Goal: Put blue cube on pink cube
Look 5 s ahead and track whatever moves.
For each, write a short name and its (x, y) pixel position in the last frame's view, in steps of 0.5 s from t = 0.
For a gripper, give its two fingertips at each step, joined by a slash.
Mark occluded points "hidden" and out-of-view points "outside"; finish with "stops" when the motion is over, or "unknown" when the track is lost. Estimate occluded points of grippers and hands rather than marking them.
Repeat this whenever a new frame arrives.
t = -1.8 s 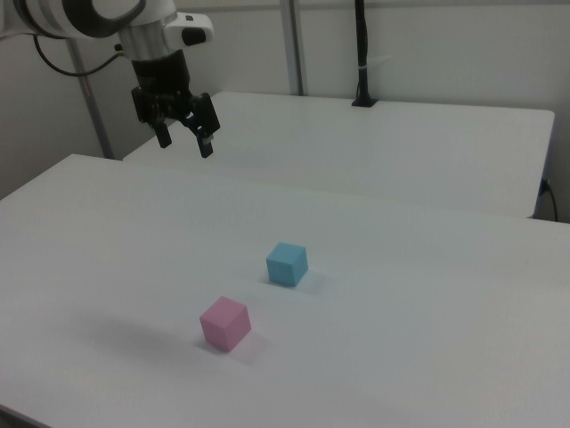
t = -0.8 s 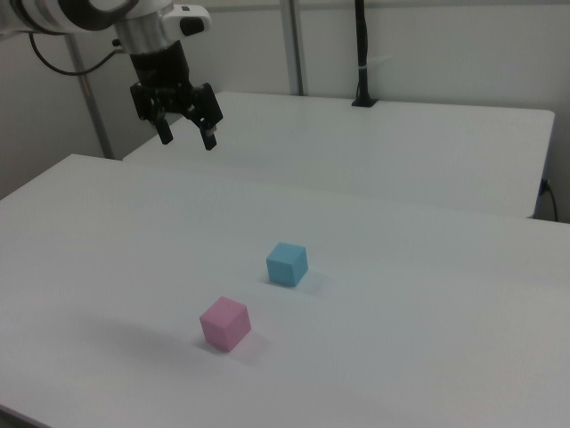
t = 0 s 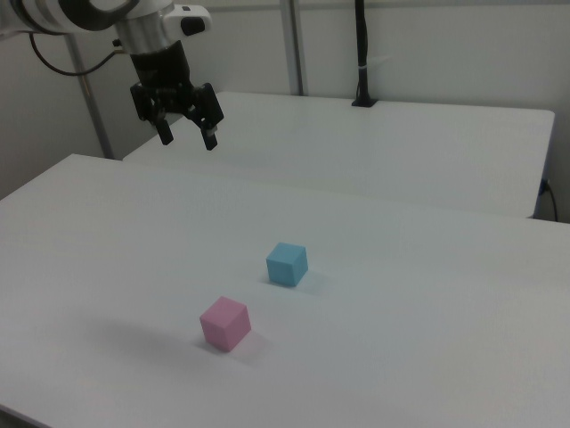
gripper: (212, 147)/(172, 143) (212, 147)/(172, 143) (215, 149)/(174, 146) (213, 152)/(172, 148) (215, 152)/(174, 149) (218, 154)/(177, 150) (217, 157)/(176, 153) (219, 159)/(178, 155) (234, 166)/(193, 162) (250, 187)/(211, 183) (263, 201)/(224, 196)

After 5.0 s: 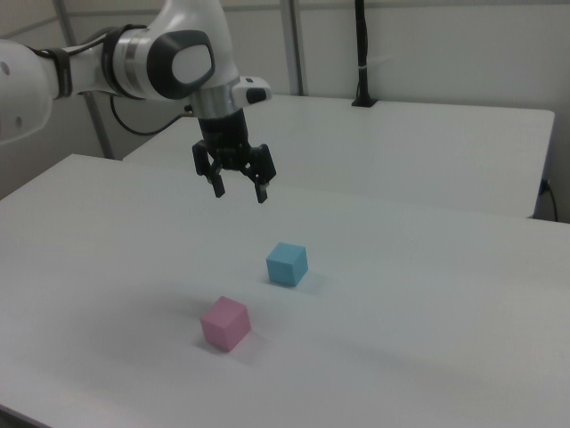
blue cube: (287, 264) (287, 264) (287, 264) (287, 264) (287, 264) (287, 260) (287, 253) (272, 244) (240, 232) (209, 220) (208, 244)
gripper: (263, 201)/(224, 197) (278, 224)/(240, 218) (288, 241)/(251, 235) (293, 255)/(258, 248) (293, 260)/(258, 253) (295, 265)/(260, 258) (297, 271)/(271, 266) (293, 237)/(269, 232) (240, 205)/(215, 198) (216, 219)/(190, 212) (218, 261)/(192, 252)

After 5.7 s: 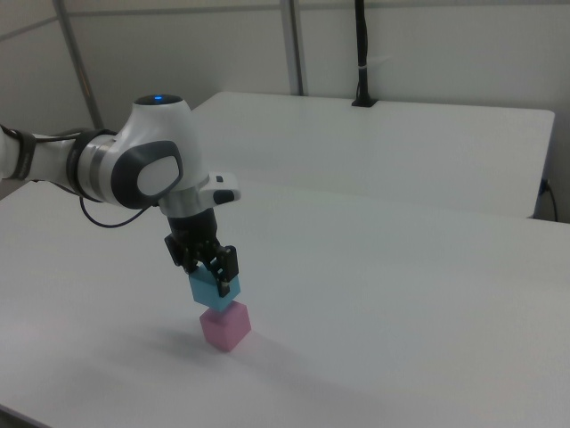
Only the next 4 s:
blue cube: (215, 286) (221, 296) (223, 300) stops
gripper: (226, 293)/(201, 285) (234, 303)/(209, 296) (235, 307)/(210, 301) (237, 307)/(207, 299) (237, 297)/(200, 288) (235, 181)/(198, 170) (237, 153)/(196, 147) (228, 159)/(188, 152) (221, 163)/(181, 156)

